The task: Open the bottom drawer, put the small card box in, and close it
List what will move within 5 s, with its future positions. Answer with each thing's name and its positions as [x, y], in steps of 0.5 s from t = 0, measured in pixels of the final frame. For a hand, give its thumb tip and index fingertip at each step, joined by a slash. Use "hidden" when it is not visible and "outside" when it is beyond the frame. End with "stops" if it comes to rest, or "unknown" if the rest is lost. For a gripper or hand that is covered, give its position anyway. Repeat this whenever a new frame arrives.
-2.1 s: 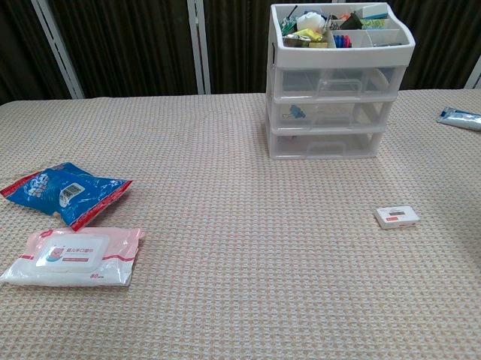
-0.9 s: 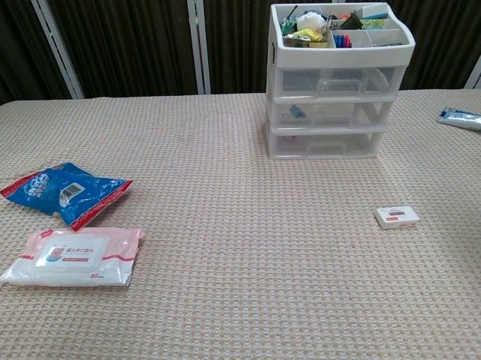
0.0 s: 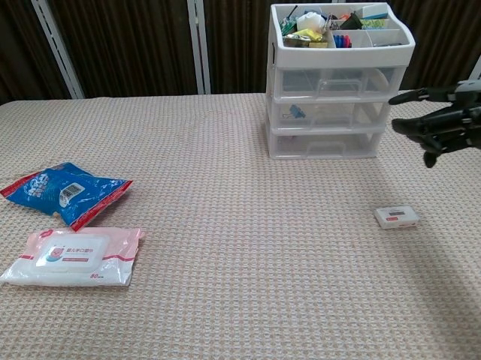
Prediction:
clear plastic drawer with blue clip: [331, 112] [331, 112] [331, 112] [331, 112] [331, 112] [331, 112] [331, 112] [330, 112] [329, 112] [329, 117] [329, 123]
five-fingered robot hand: [394, 124]/[390, 102] [332, 134]/[338, 124] [315, 141]/[325, 133] [313, 136]/[321, 130] [316, 128]/[320, 125] [316, 123]/[319, 119] [313, 120]/[317, 115] [312, 120]/[315, 115] [310, 121]/[314, 115] [310, 130]/[314, 124] [310, 140]/[314, 134]

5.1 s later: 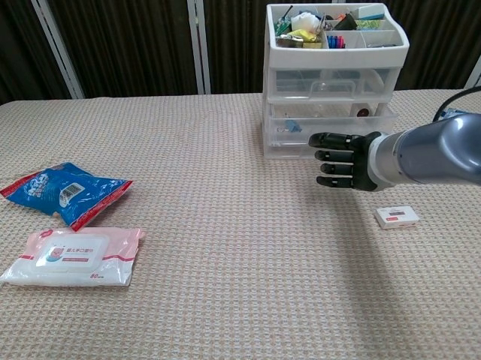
clear plastic drawer with blue clip: [329, 124] [329, 124] [329, 124] [329, 124] [329, 124] [331, 128] [333, 134] [333, 136] stops
five-fingered robot hand: [310, 142]/[314, 137] [317, 142]/[321, 135] [342, 132]/[346, 114] [366, 128]/[366, 96] [358, 133]/[358, 111] [357, 139]/[356, 126] [362, 144]/[359, 136] [364, 150]/[363, 128] [370, 168]/[367, 118] [390, 203]/[379, 130] [392, 237]/[378, 177]

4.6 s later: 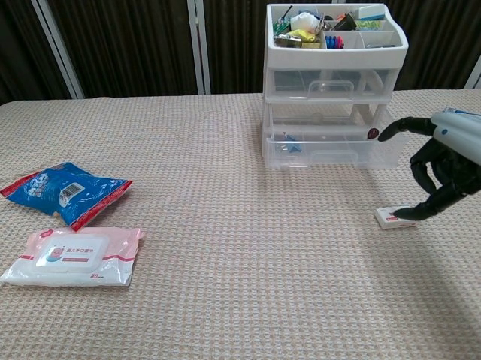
small white card box: [396, 217] [396, 217] [396, 217] [396, 217] [397, 219] [399, 209] [399, 146] [380, 111] [355, 134] [347, 151] [347, 151]
five-fingered robot hand: [395, 214]/[380, 139] [391, 243]/[377, 187] [390, 227]/[383, 188] [398, 228]/[394, 199] [398, 231]/[396, 208] [398, 221]/[397, 200] [397, 159]/[398, 136] [378, 124]/[381, 101] [368, 127]/[369, 90] [390, 133]/[380, 77] [450, 214]/[386, 133]

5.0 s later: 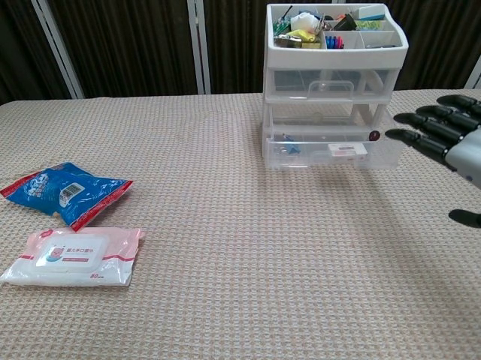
small white card box: [347, 151] [347, 151] [348, 147] [349, 142] [345, 137] [345, 139] [341, 137] [334, 132] [334, 122] [336, 116] [342, 116]
clear plastic drawer with blue clip: [333, 139] [333, 139] [334, 137] [334, 133] [330, 127] [330, 130] [327, 128] [322, 124] [323, 116] [323, 108] [329, 109]
five-fingered robot hand: [450, 214]/[386, 133] [413, 246]/[344, 186] [397, 238]/[332, 178] [380, 229]/[320, 168] [368, 219]/[311, 160] [365, 228]/[306, 168] [351, 219]/[294, 160] [342, 202]/[292, 147] [356, 190]/[311, 138] [368, 177]/[327, 129] [376, 171]/[336, 124]

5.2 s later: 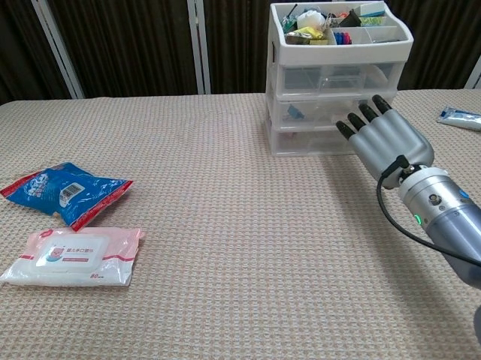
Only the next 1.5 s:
five-fingered robot hand: [378, 171]/[337, 124] [374, 165]/[332, 118] [381, 167]/[336, 118] [421, 167]/[380, 93]

